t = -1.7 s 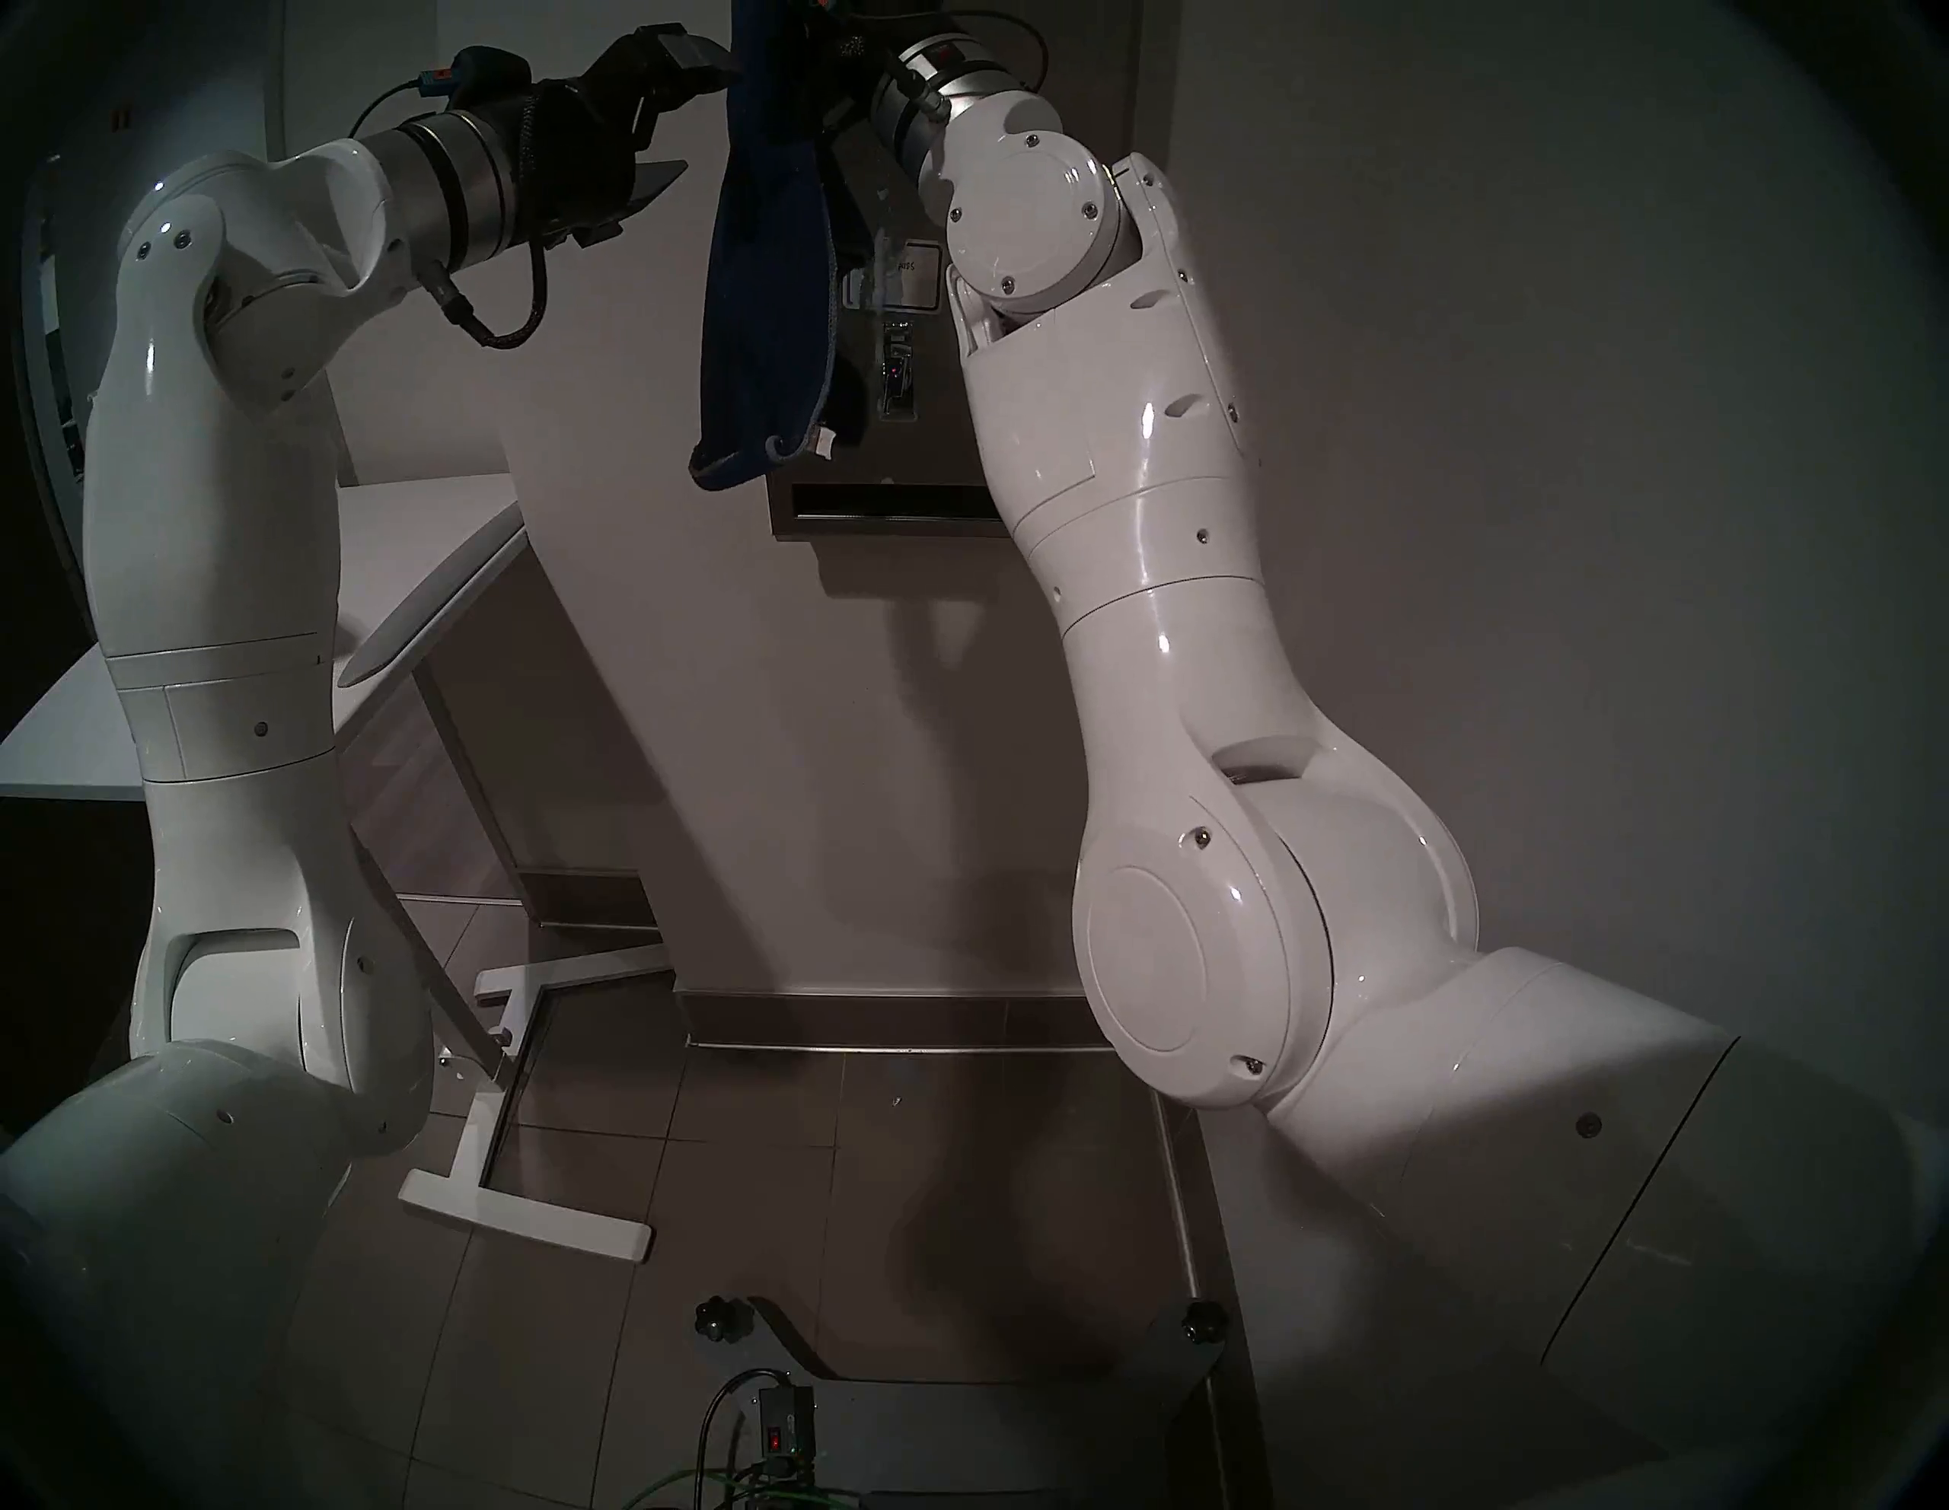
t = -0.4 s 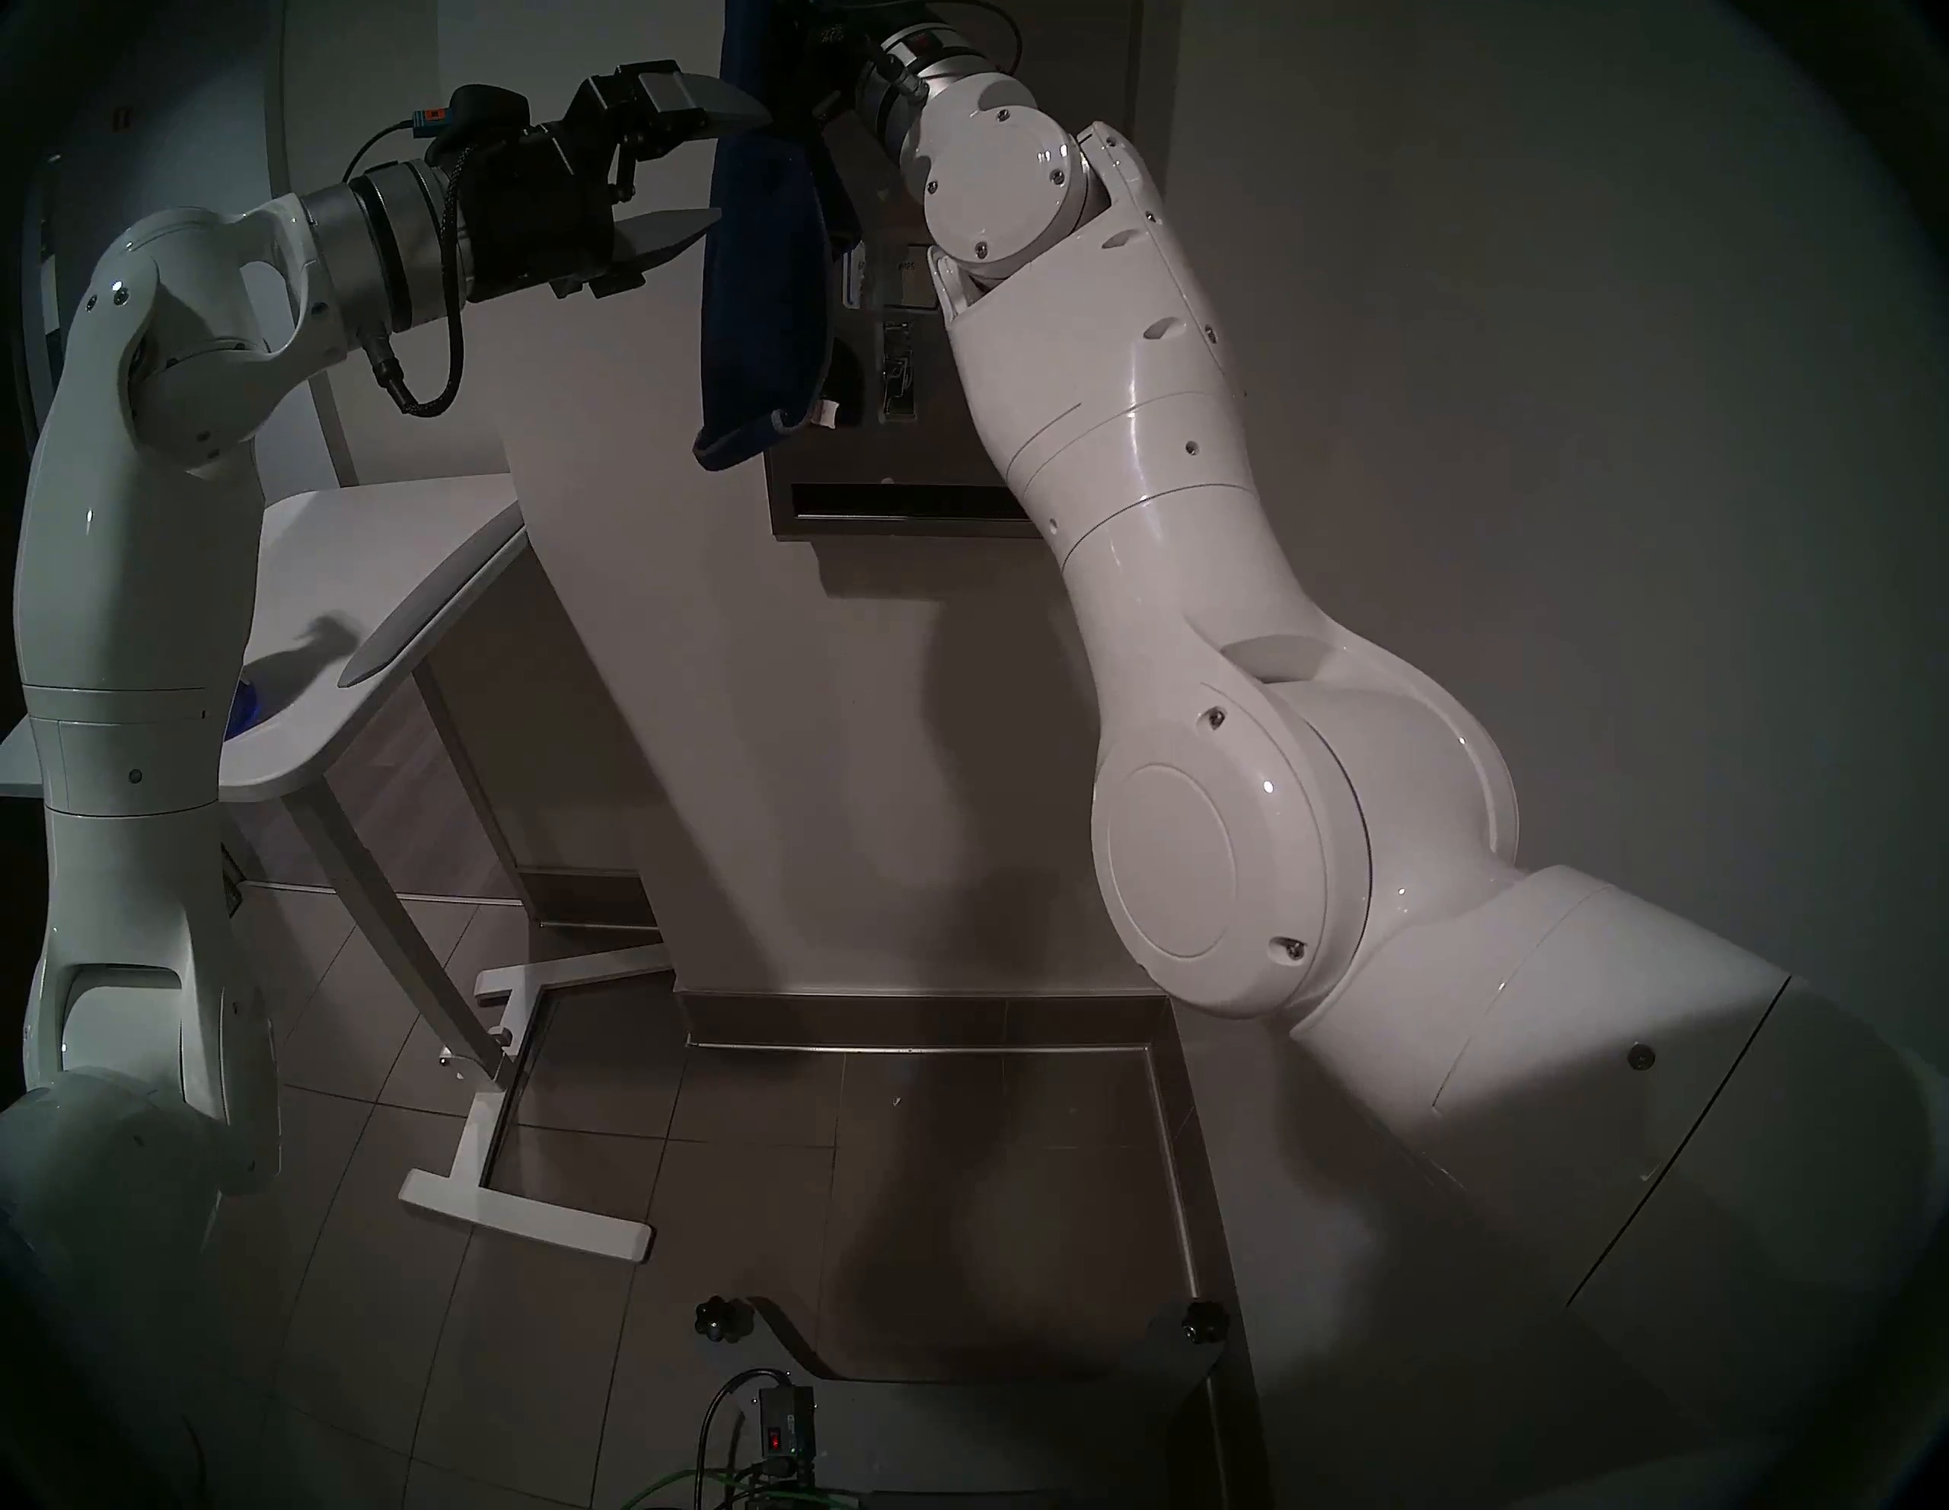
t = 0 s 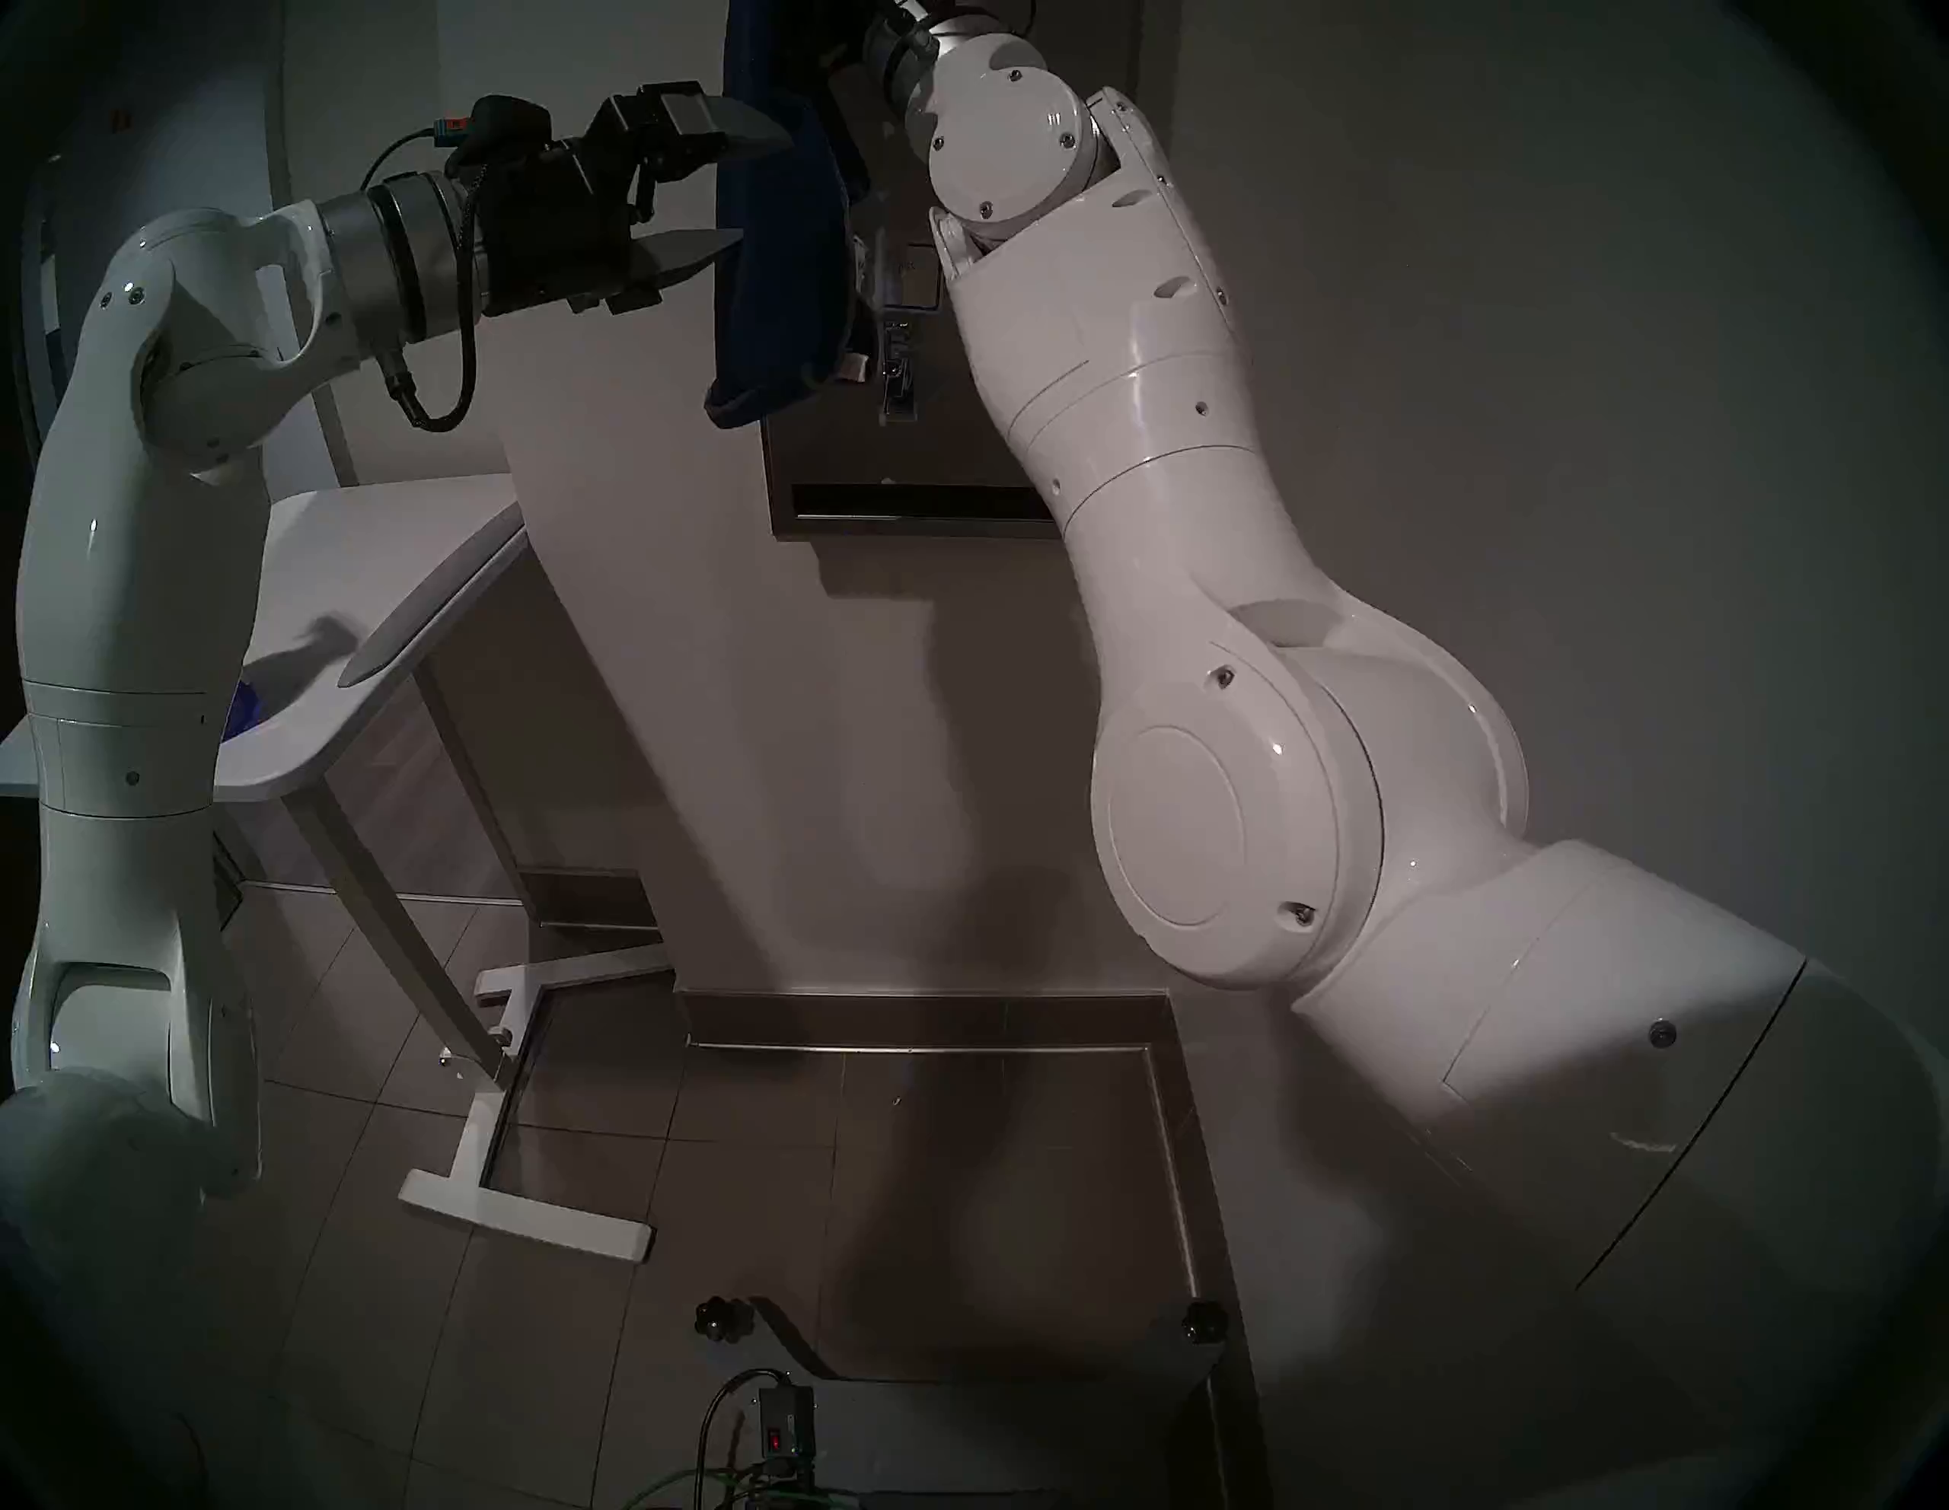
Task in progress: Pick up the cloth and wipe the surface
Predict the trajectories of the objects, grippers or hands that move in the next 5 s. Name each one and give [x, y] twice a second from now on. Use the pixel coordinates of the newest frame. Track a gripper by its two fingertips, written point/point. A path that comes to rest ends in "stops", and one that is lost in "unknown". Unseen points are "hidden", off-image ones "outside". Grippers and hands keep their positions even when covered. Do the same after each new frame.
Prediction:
dark blue cloth: [783, 195] [783, 185] [766, 171] [758, 144] [752, 134] [716, 183] [688, 289] [577, 364] [464, 432] [347, 478] [356, 500]
robot's left gripper: [678, 230]/[719, 134] [700, 271]/[757, 194] [666, 290]/[757, 259] [631, 250]/[716, 240] [640, 195]/[644, 194] [574, 146]/[578, 144] [524, 131]/[528, 130] [508, 211]/[512, 211] [351, 262]/[354, 263] [250, 323]/[253, 324] [217, 357]/[246, 365]
robot's right gripper: outside outside outside outside outside [858, 111]/[855, 114] [971, 196]/[903, 295] [1016, 241]/[949, 342] stops

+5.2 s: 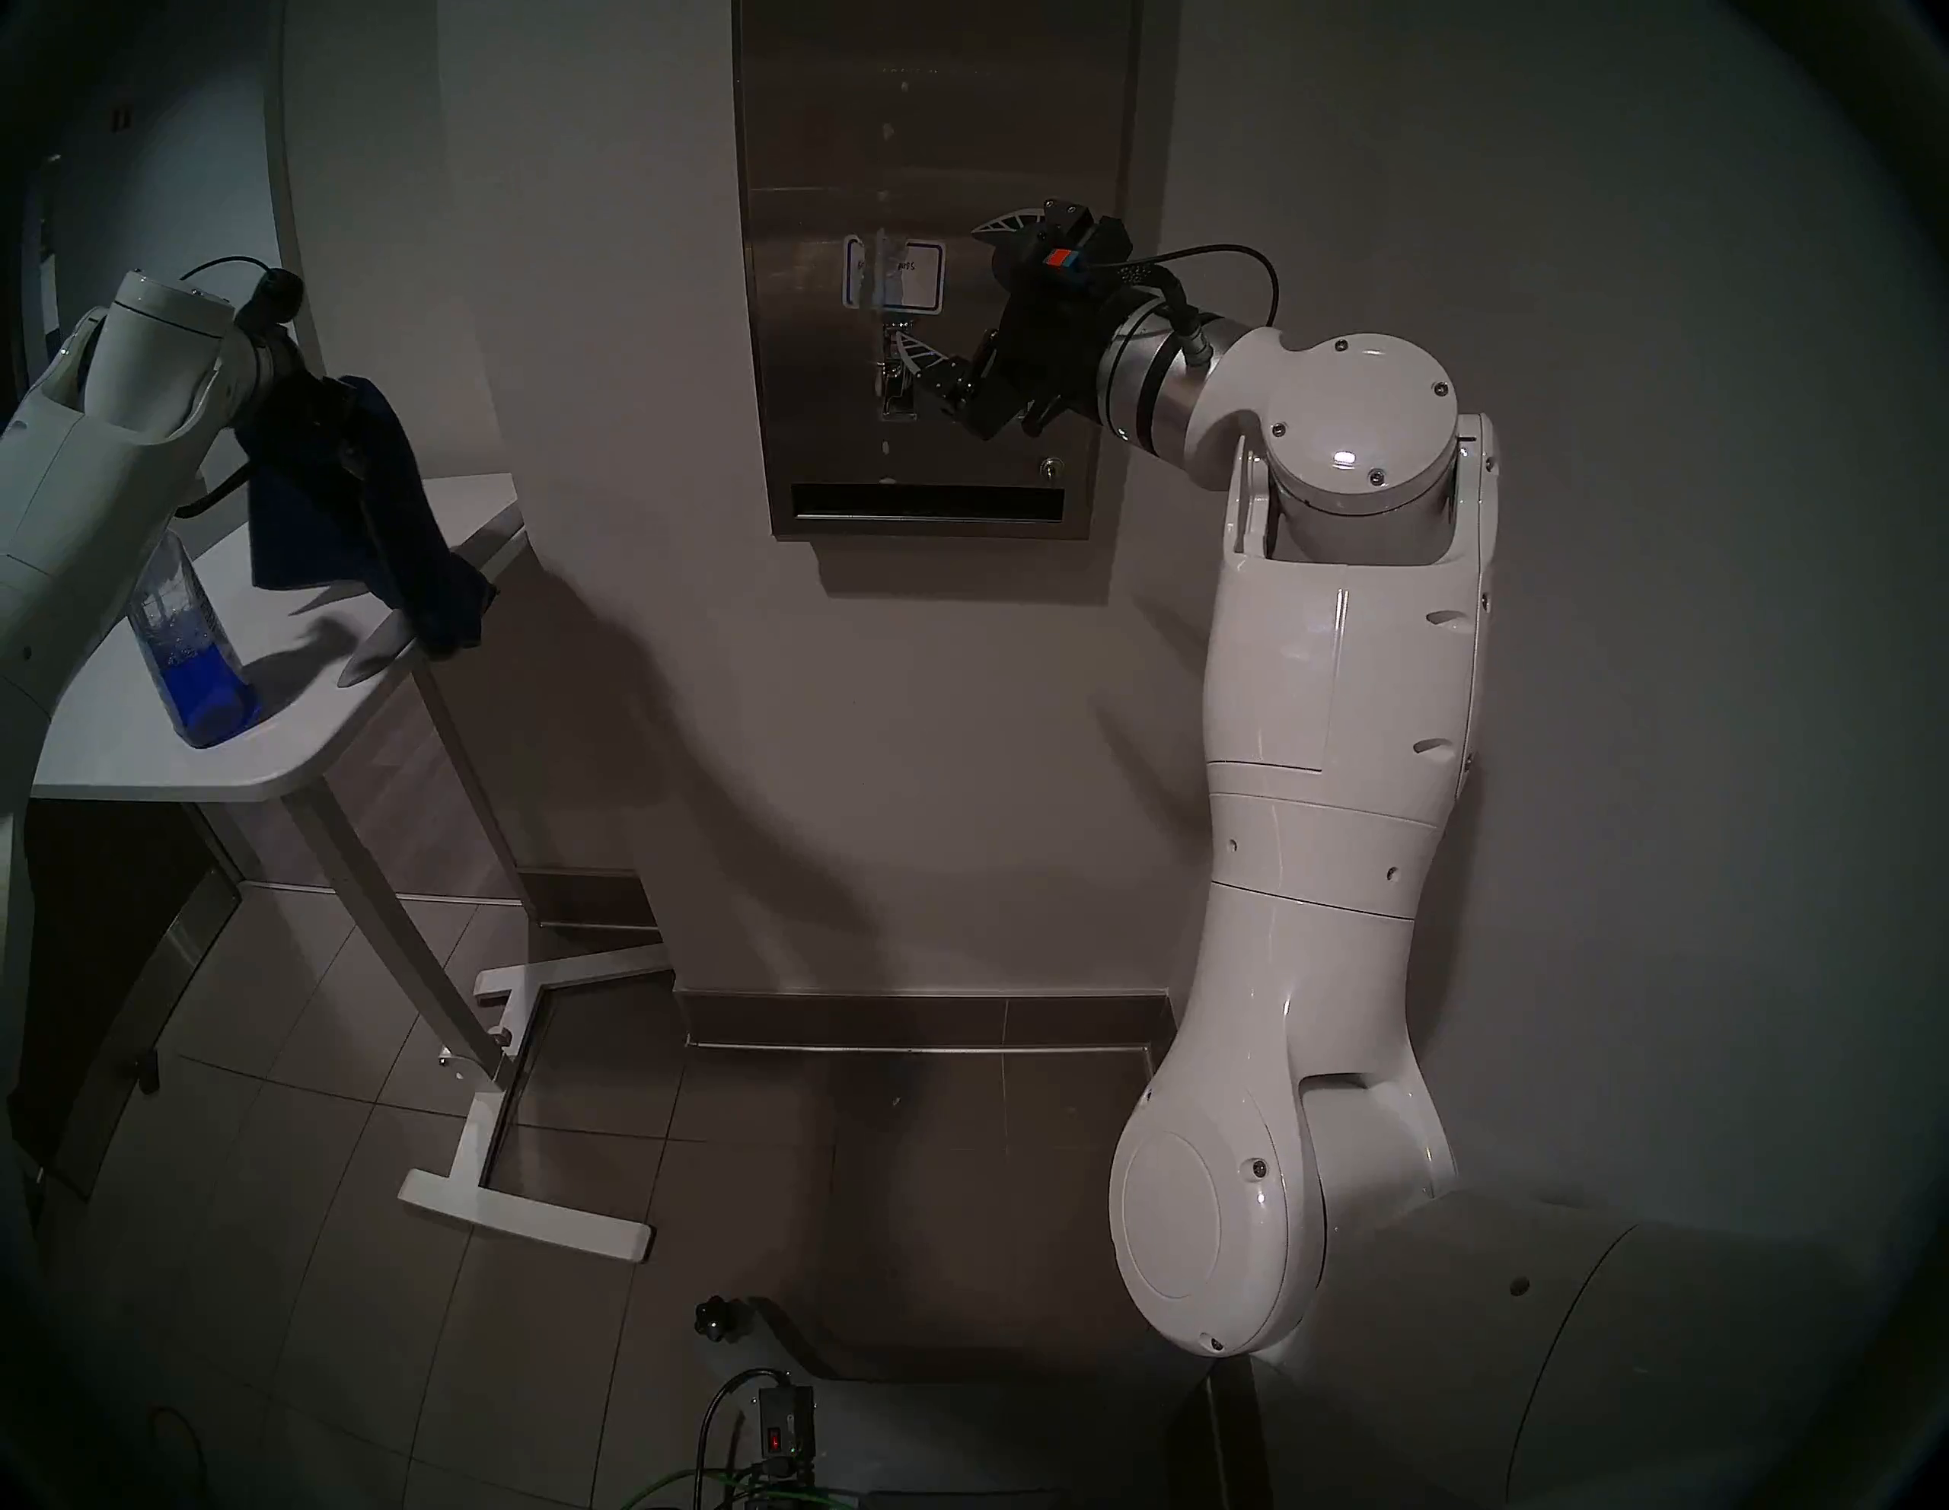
dark blue cloth: [359, 508] [396, 542] [379, 579] [381, 567] [379, 507] [370, 455] [323, 400] [268, 394] [247, 432] [280, 454] [286, 474]
robot's left gripper: [234, 355]/[309, 384] [227, 413]/[302, 444] [186, 459]/[252, 491] [229, 410]/[295, 449] [305, 365]/[307, 367] [293, 317]/[295, 318] [279, 249]/[280, 250] outside/[241, 271] [229, 292]/[228, 293] [237, 292]/[236, 294] [254, 255]/[234, 328]
robot's right gripper: [1019, 247]/[945, 347] [1022, 254]/[948, 354] [1015, 254]/[942, 357] [1010, 262]/[937, 364] [996, 293]/[956, 349] [997, 306]/[968, 346] [993, 316]/[966, 354] [985, 322]/[959, 360] stops

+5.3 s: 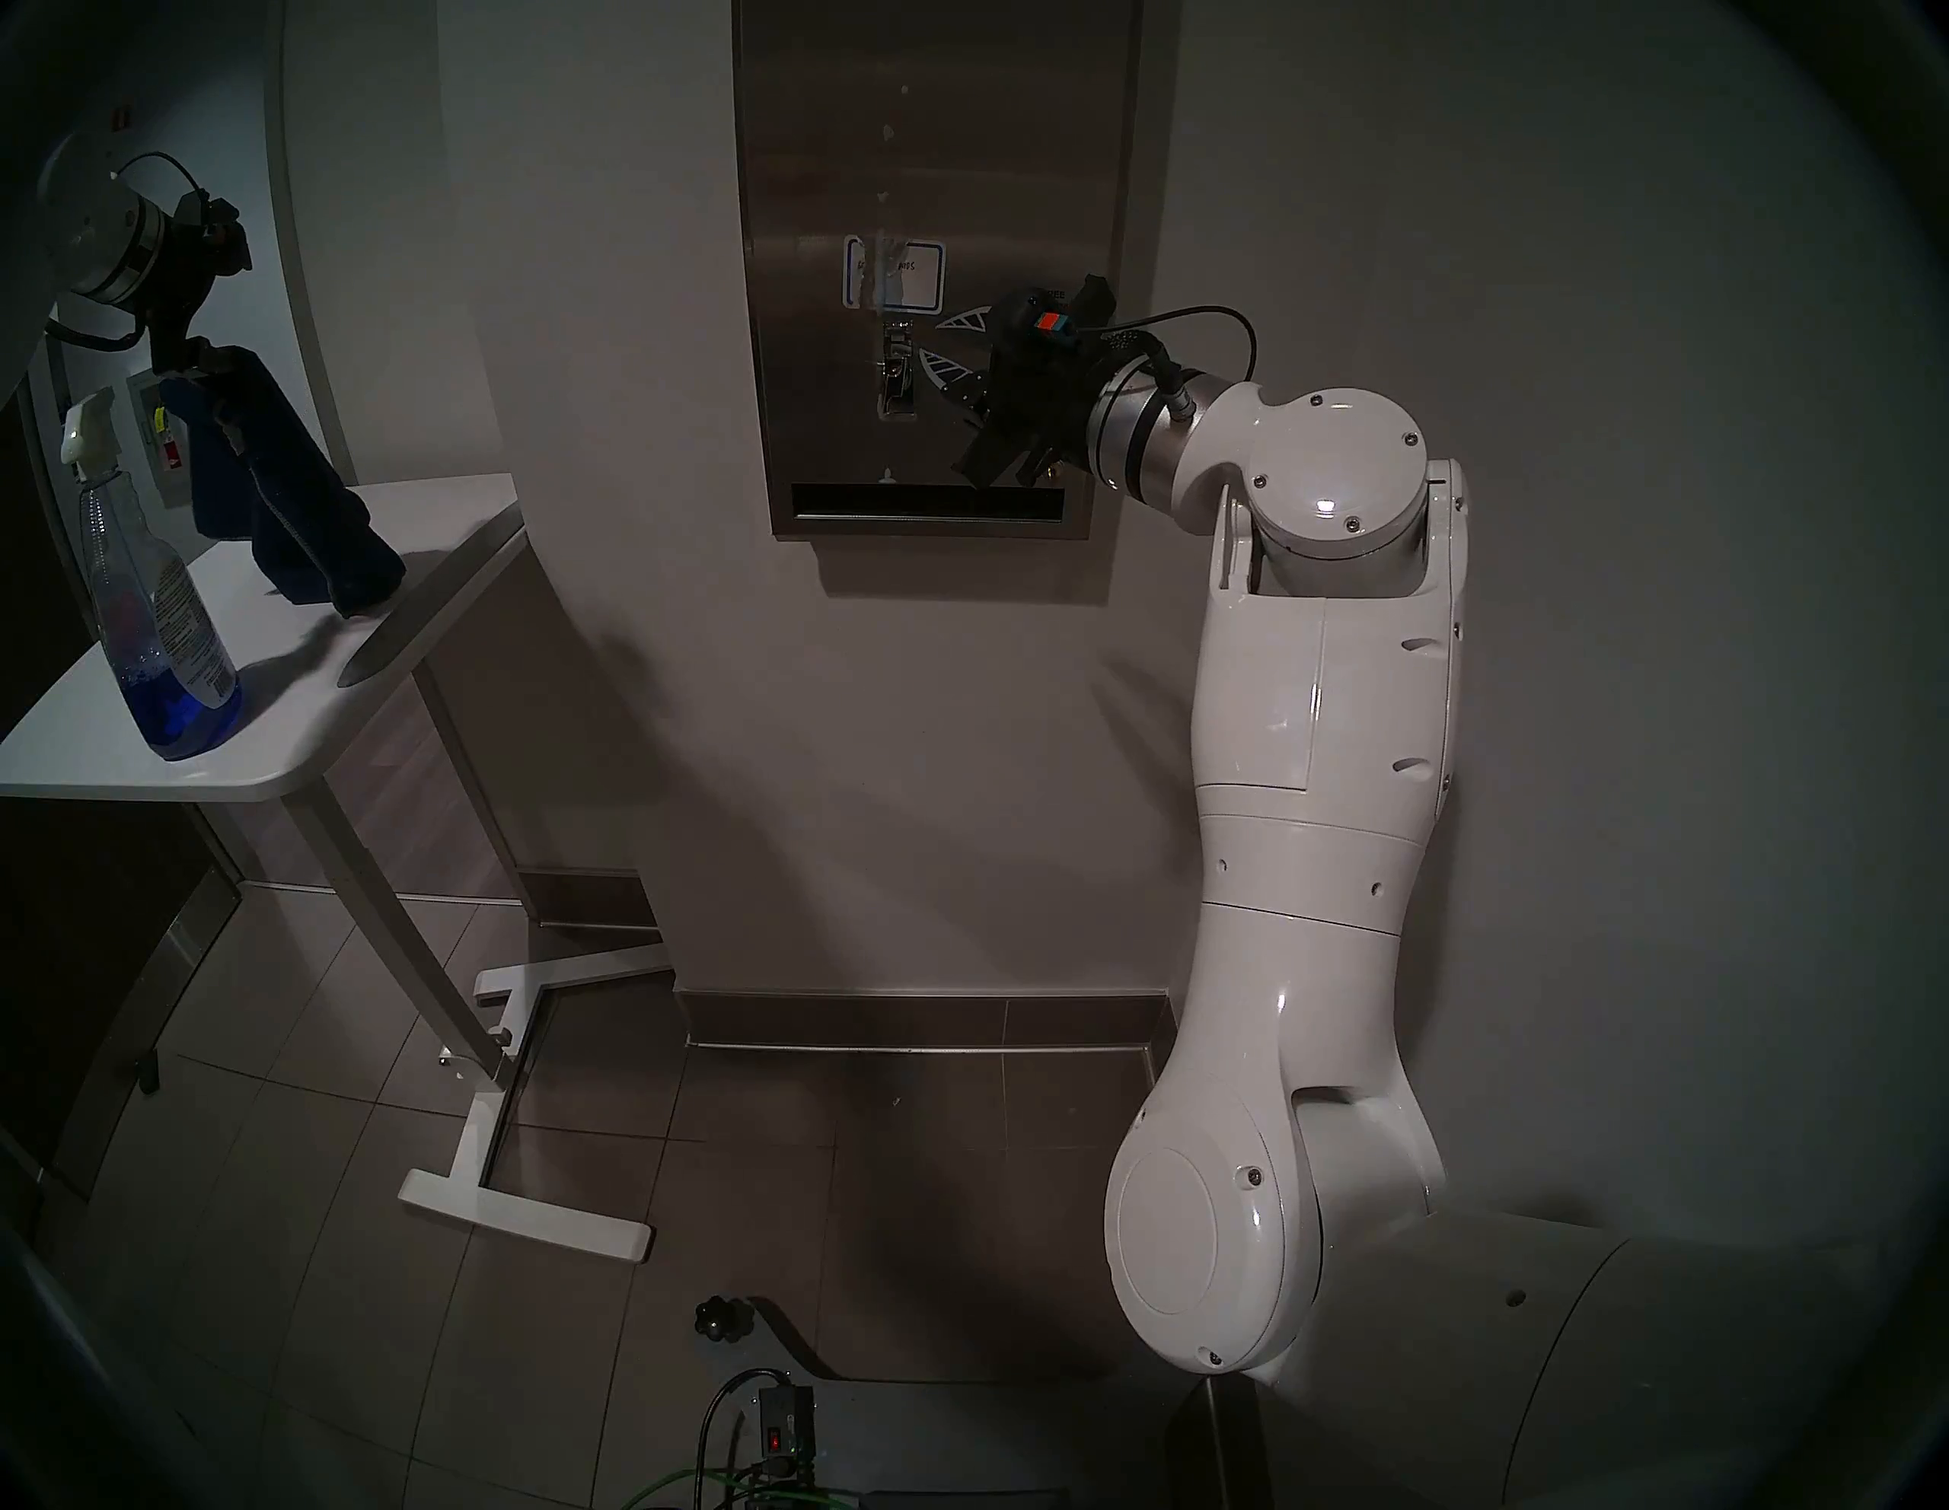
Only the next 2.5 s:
dark blue cloth: [277, 481] [283, 487] [287, 543] [289, 588] stops
robot's left gripper: [245, 266]/[217, 344] [242, 276]/[212, 344] [264, 256]/[221, 344] [287, 232]/[250, 322] [435, 74]/[424, 152] outside/[614, 64]
robot's right gripper: [986, 336]/[962, 371] [988, 341]/[964, 375] [992, 344]/[968, 378] [1002, 344]/[978, 377] [1013, 340]/[987, 373] [1057, 292]/[998, 357]

